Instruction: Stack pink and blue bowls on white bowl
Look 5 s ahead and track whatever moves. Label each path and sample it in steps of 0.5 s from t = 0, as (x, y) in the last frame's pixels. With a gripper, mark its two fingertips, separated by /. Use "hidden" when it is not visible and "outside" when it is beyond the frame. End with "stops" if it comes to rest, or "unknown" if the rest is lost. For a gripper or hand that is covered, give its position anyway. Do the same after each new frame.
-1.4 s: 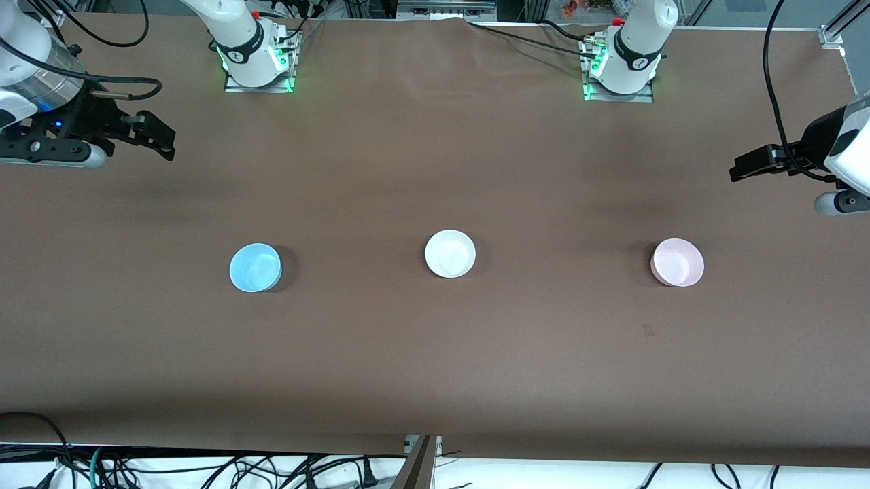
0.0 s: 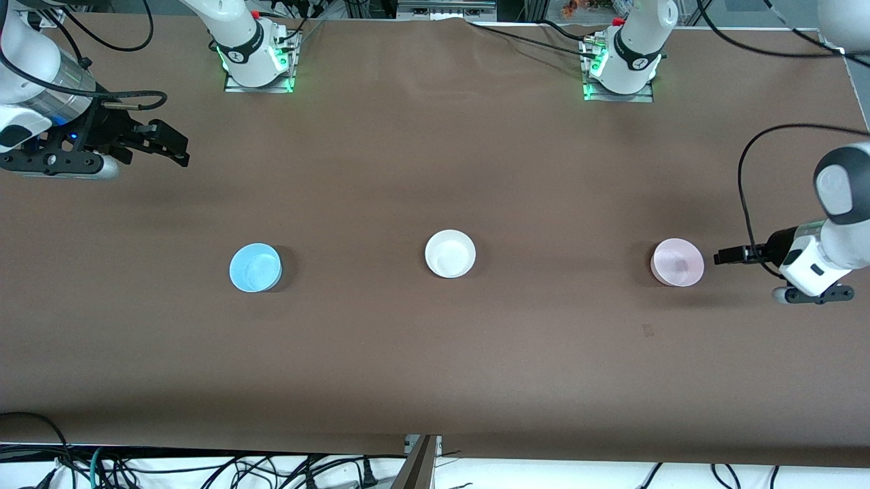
pink bowl: (677, 262) (677, 264) (677, 267) (677, 269) (636, 278) (546, 270) (481, 258) (452, 247) (449, 246) (450, 250) (450, 253)
robot's left gripper: (716, 260)/(755, 258) (703, 275)/(735, 275) (691, 270)/(714, 269) (695, 269)/(697, 268) (667, 276)/(668, 276) (562, 267)/(563, 267) (498, 257)/(499, 257) (469, 244)/(470, 244) (471, 246)/(472, 246) (470, 245)/(471, 245) (465, 248)/(483, 248)
robot's right gripper: (132, 160)/(184, 162) (132, 162)/(184, 164) (140, 164)/(193, 165) (139, 165)/(192, 166) (137, 168)/(190, 169) (138, 171)/(190, 172) (153, 185)/(203, 187) (159, 197)/(207, 199) (175, 211)/(221, 214) (190, 230)/(234, 232) (218, 263)/(257, 265)

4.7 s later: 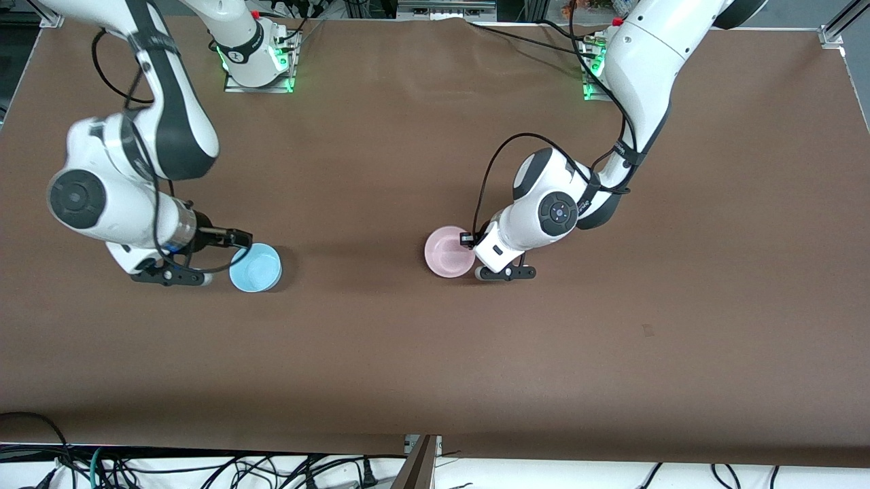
blue bowl: (256, 268) (256, 268) (256, 268) (263, 270) (303, 275) (412, 254) (449, 252) stops
robot's left gripper: (469, 245)/(473, 245) (471, 259)/(498, 257) (584, 276)/(623, 272) (697, 224)/(745, 214) (739, 184)/(794, 177) (733, 192)/(785, 185) stops
robot's right gripper: (204, 241)/(245, 244) (220, 274)/(258, 275) (215, 276)/(247, 276) (233, 275)/(241, 275) (275, 276)/(277, 276) (407, 244)/(408, 244) (434, 246)/(435, 247) (432, 243)/(433, 244) (430, 241)/(431, 242) (404, 243)/(430, 251) (322, 259)/(361, 273)

